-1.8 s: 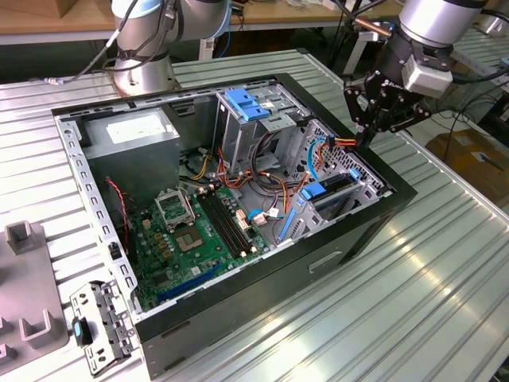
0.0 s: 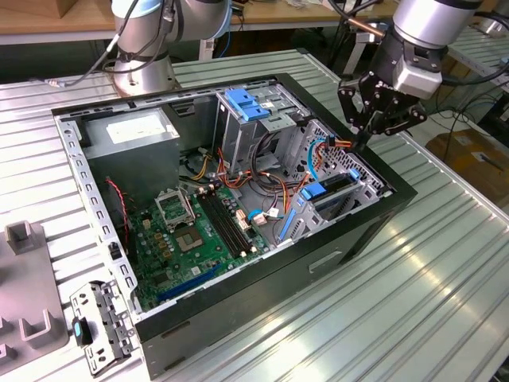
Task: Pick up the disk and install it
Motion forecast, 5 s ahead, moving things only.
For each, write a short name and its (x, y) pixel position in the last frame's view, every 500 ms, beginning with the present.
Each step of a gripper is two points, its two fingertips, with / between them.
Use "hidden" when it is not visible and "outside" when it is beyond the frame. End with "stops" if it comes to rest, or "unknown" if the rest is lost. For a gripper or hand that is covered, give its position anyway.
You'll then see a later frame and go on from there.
gripper: (356, 141)/(360, 143) (355, 142)/(359, 143) (353, 142)/(358, 144) (352, 143)/(357, 144) (352, 143)/(356, 144) (352, 143)/(356, 145) (353, 144)/(357, 145) (349, 146)/(354, 147) (350, 147)/(354, 149) stops

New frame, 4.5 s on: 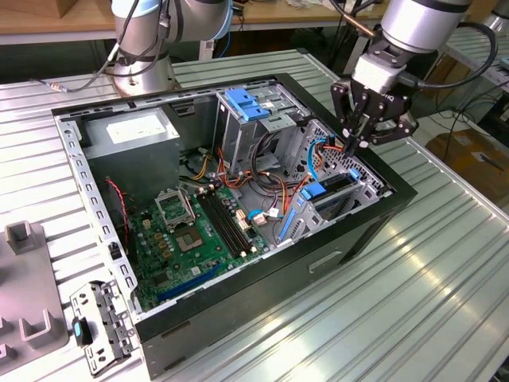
multicolored SATA power cable: (332, 148) (330, 149) (329, 151) (328, 152) (328, 153) (328, 154) (328, 156) (327, 159) (327, 161) stops
gripper: (350, 148)/(354, 150) (349, 149)/(352, 151) (347, 151)/(351, 153) (346, 152)/(349, 155) (344, 154)/(348, 157) (345, 156)/(348, 158) (347, 160)/(350, 163) (344, 165)/(347, 168) (342, 168)/(345, 171) stops

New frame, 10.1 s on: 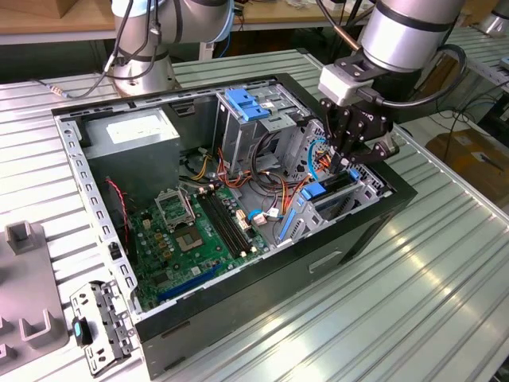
gripper: (338, 167)/(338, 168) (338, 167)/(338, 167) (341, 161)/(341, 161) (345, 154)/(345, 154) (346, 154)/(346, 154) (345, 150)/(346, 150) (346, 146)/(346, 147) (348, 146)/(349, 146) (346, 143)/(347, 143) (344, 140)/(344, 140) (343, 140)/(344, 140)

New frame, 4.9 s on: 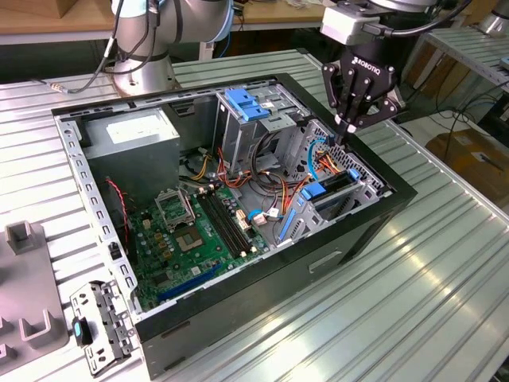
gripper: (343, 140)/(344, 140) (343, 140)/(344, 140) (343, 140)/(344, 140) (330, 134)/(330, 134) (332, 135)/(335, 137) (336, 138)/(343, 142) (341, 141)/(348, 144) (338, 138)/(345, 141) (334, 134)/(341, 137) (331, 131)/(338, 134) (330, 130)/(337, 134)

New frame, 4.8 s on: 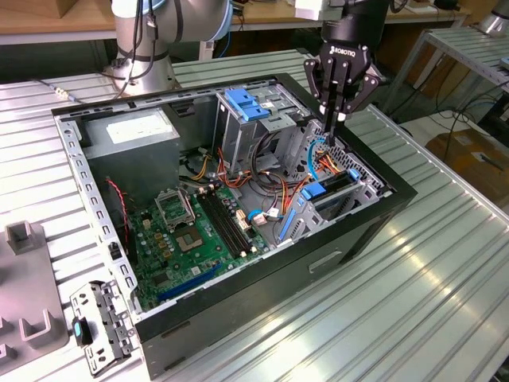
gripper: (330, 130)/(337, 134) (330, 130)/(337, 134) (326, 130)/(333, 133) (325, 128)/(332, 132) (328, 130)/(335, 133) (328, 132)/(335, 134) (328, 132)/(335, 134) (328, 132)/(335, 134) (326, 131)/(336, 135) (327, 138)/(338, 142) (328, 142)/(338, 146)

